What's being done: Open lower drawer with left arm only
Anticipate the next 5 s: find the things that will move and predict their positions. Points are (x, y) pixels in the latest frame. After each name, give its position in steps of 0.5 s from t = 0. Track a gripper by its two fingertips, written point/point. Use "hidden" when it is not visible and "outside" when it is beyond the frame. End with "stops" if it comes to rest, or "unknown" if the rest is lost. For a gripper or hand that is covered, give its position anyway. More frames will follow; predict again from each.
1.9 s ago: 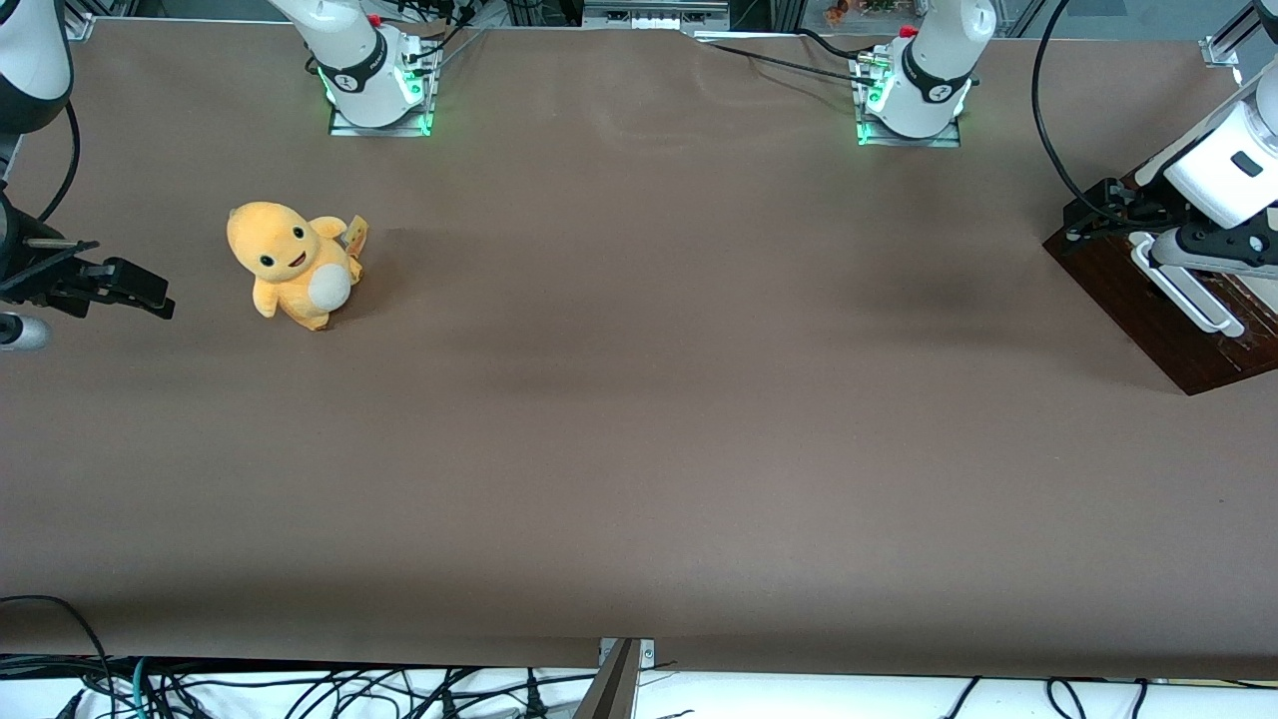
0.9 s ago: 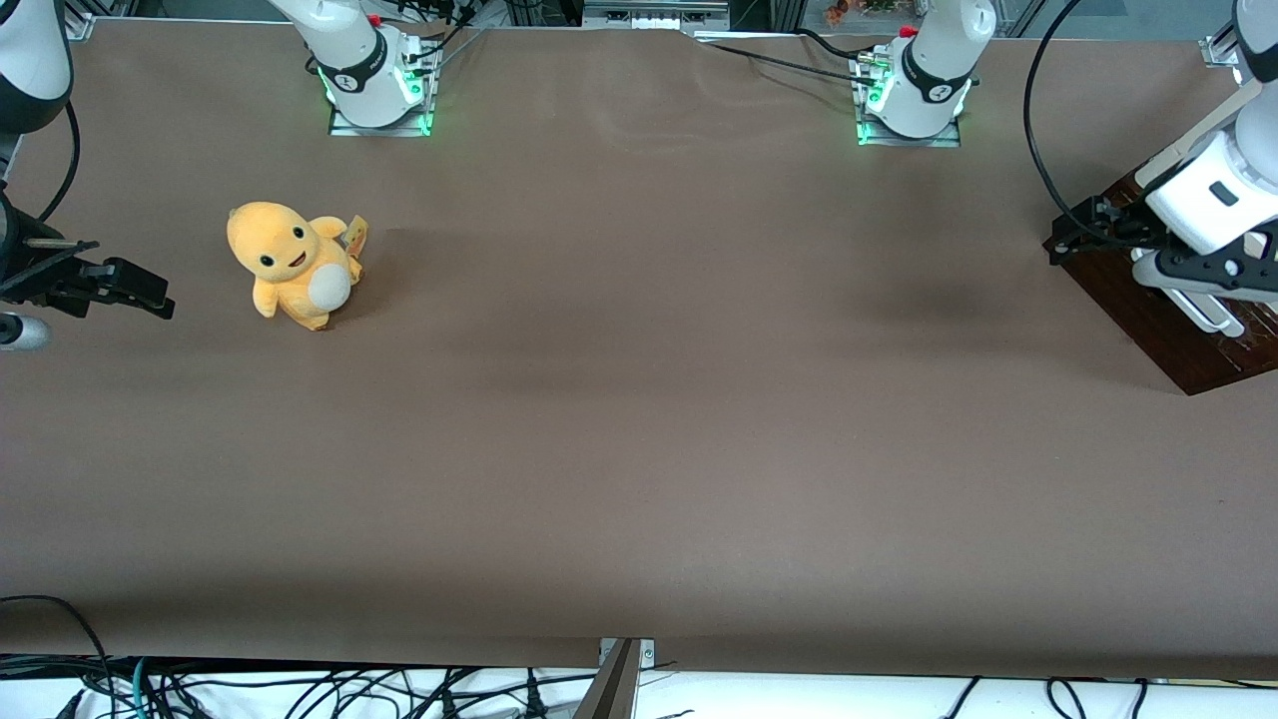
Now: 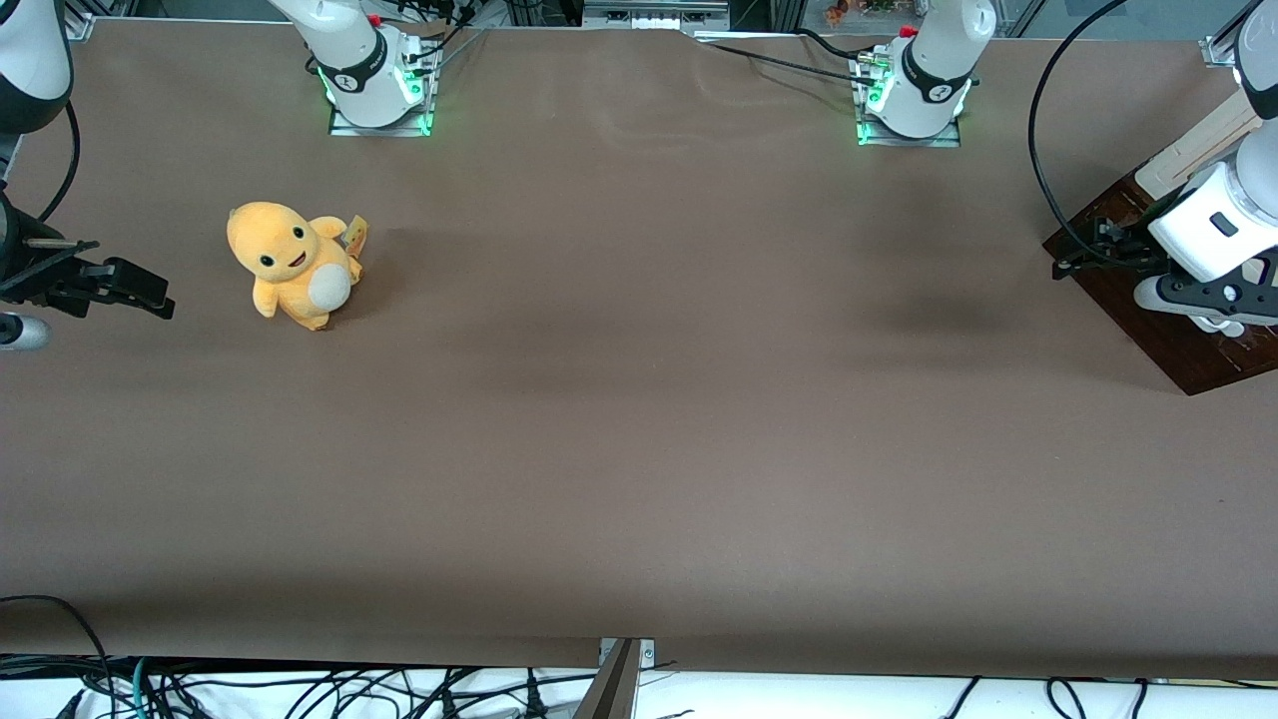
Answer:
gripper: (1056, 273)/(1132, 284) (1058, 276)/(1135, 286) (1103, 288)/(1189, 283) (1111, 286)/(1191, 259) (1088, 290)/(1143, 262) (1141, 289)/(1196, 262) (1140, 284)/(1194, 259) (1150, 282)/(1203, 256) (1162, 278)/(1208, 255) (1163, 280)/(1196, 263) (1165, 283)/(1186, 271)

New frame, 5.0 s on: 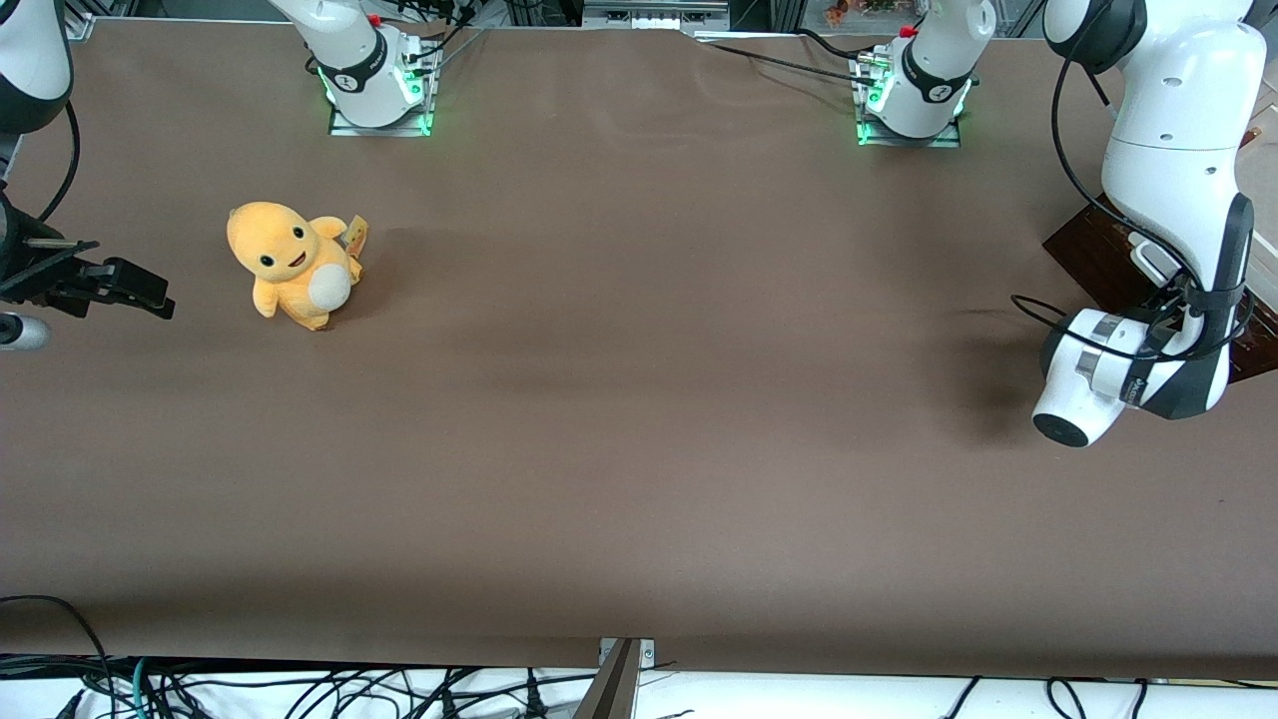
lower wooden drawer with white handle: (1220, 286) (1218, 287) (1214, 288) (1207, 292) (1189, 302) (1176, 310) stops
gripper: (1164, 283)/(1187, 270) (1165, 287)/(1177, 279) (1166, 286)/(1175, 280) (1158, 290)/(1167, 285) (1136, 307)/(1145, 302) (1121, 315)/(1130, 310) (1109, 319)/(1133, 305) (1079, 334)/(1130, 313) (1034, 346)/(1098, 327) (977, 352)/(1047, 335) (966, 348)/(1045, 334)

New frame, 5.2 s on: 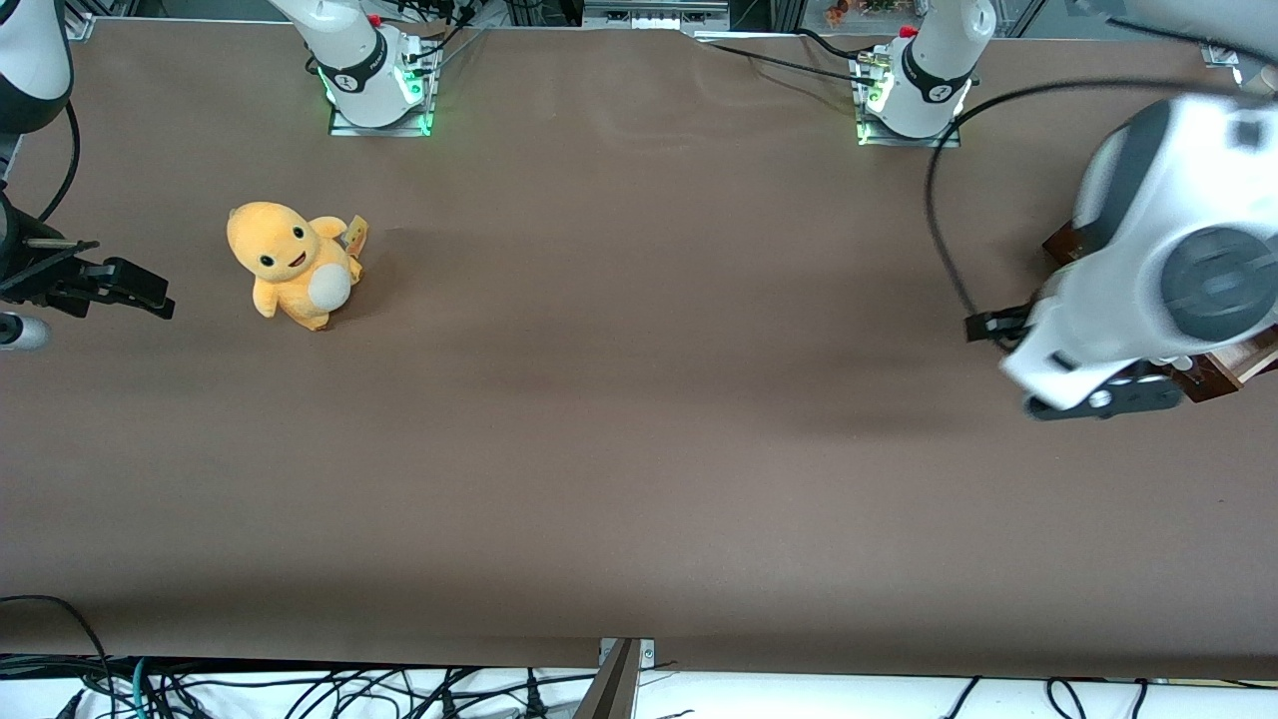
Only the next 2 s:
gripper: (984, 330)/(1066, 319) (1026, 299)/(1104, 305) (1030, 277)/(1111, 283) (1028, 263)/(1107, 269) (1026, 262)/(1105, 268)

